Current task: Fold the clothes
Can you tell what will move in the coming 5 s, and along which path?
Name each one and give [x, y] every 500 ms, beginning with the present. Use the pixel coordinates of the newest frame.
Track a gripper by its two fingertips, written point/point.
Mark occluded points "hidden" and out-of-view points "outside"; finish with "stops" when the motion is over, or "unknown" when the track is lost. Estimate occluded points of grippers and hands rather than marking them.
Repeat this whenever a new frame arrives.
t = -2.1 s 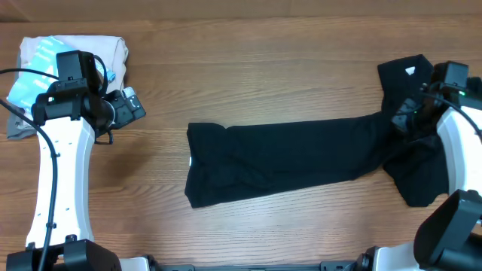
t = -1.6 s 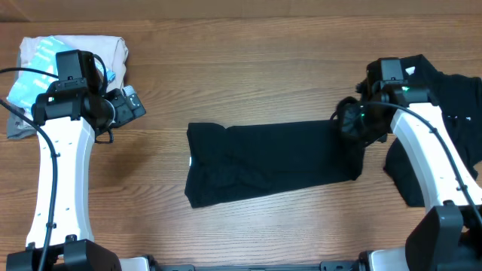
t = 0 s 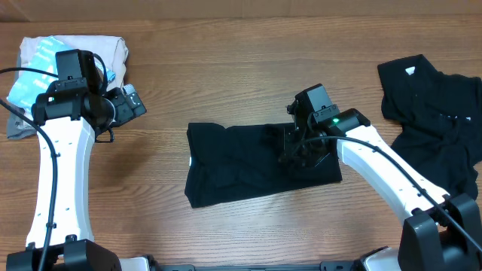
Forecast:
black t-shirt: [260, 160] [260, 160] [260, 160] [260, 160] [260, 160] [260, 160] [260, 160] [274, 155] [297, 145] [302, 142] [296, 142]
robot's right gripper: [281, 152]/[282, 152] [280, 148]/[280, 148] [258, 149]/[280, 153] [301, 140]/[313, 144] [341, 134]/[353, 138] [330, 145]/[349, 147] [325, 154]/[340, 155] [324, 155]/[334, 156] [352, 135]/[352, 135] [375, 109]/[375, 109] [330, 114]/[330, 114]

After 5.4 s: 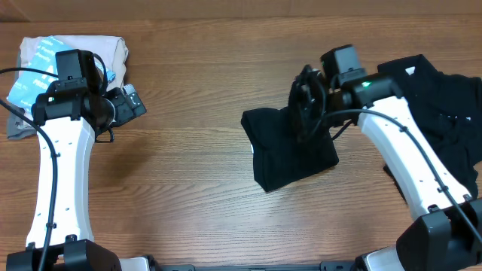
robot's left gripper: [102, 126]/[137, 106] [104, 126]/[139, 105] [104, 126]/[139, 105] [107, 125]/[141, 105] [198, 96]/[199, 96] [273, 109]/[274, 109] [261, 120]/[262, 120] [262, 88]/[264, 89] [270, 133]/[270, 133] [276, 135]/[276, 135] [273, 154]/[273, 154]
robot's right gripper: [295, 126]/[295, 126] [274, 137]/[274, 137] [265, 141]/[268, 141] [253, 146]/[263, 145] [289, 145]/[290, 145] [296, 154]/[296, 154] [296, 165]/[296, 165] [307, 144]/[307, 144] [324, 146]/[324, 146] [323, 140]/[323, 140] [319, 157]/[320, 157]

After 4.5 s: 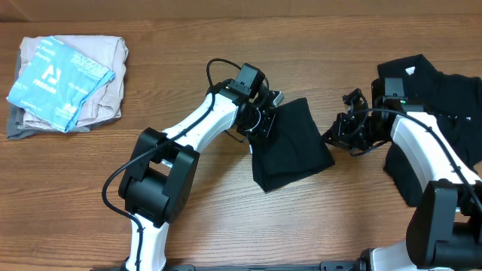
robot's left gripper: [276, 135]/[276, 135] [273, 154]/[273, 154] [266, 161]/[266, 161] [267, 129]/[267, 129] [242, 120]/[243, 120] [234, 135]/[234, 135] [244, 108]/[244, 108] [245, 124]/[245, 124] [242, 108]/[242, 108] [245, 121]/[259, 122] [247, 152]/[272, 150]
robot's right gripper: [323, 140]/[323, 140] [319, 157]/[320, 157] [316, 142]/[317, 142] [310, 101]/[310, 101] [291, 103]/[291, 103] [288, 110]/[289, 111] [295, 116]/[295, 116] [318, 147]/[318, 147] [320, 148]/[320, 148] [342, 112]/[371, 125] [352, 111]/[384, 127]

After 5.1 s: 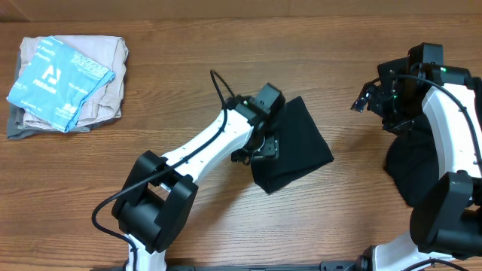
black t-shirt: [287, 144] [287, 144] [287, 144] [287, 144] [272, 140] [255, 137] [251, 136] [251, 136] [250, 136] [241, 113] [204, 75]
robot's left gripper: [244, 158]/[269, 155] [238, 161]/[263, 158] [249, 155]/[278, 150] [260, 167]/[269, 166] [242, 161]/[252, 160] [194, 131]/[220, 128] [216, 98]/[244, 107] [223, 113]/[247, 121] [238, 119]/[239, 119] [234, 96]/[235, 96] [199, 53]/[200, 53]

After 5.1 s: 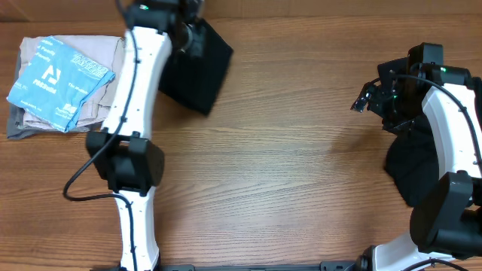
black t-shirt: [194, 68] [125, 41] [77, 50] [70, 39] [77, 49] [81, 59] [79, 61] [78, 64] stops
robot's left gripper: [187, 44]/[188, 44] [105, 22]/[107, 22] [56, 31]/[57, 30] [40, 14]/[40, 13] [54, 36]/[55, 35] [48, 52]/[49, 51] [43, 67]/[44, 66] [27, 74]/[50, 46] [72, 76]/[72, 76] [79, 93]/[79, 93] [48, 54]/[48, 54]

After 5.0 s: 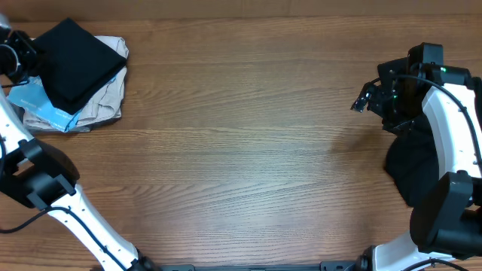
robot's left gripper: [48, 54]/[48, 54] [38, 73]/[38, 73] [33, 81]/[33, 81] [36, 18]/[46, 10] [89, 27]/[124, 6] stops
robot's right gripper: [352, 111]/[384, 128] [352, 111]/[384, 127] [352, 111]/[384, 128] [352, 111]/[384, 127] [352, 111]/[384, 127] [352, 111]/[384, 128] [352, 111]/[384, 127] [355, 107]/[387, 124] [388, 112]/[435, 123] [409, 209]/[465, 202] [385, 198]/[435, 192]

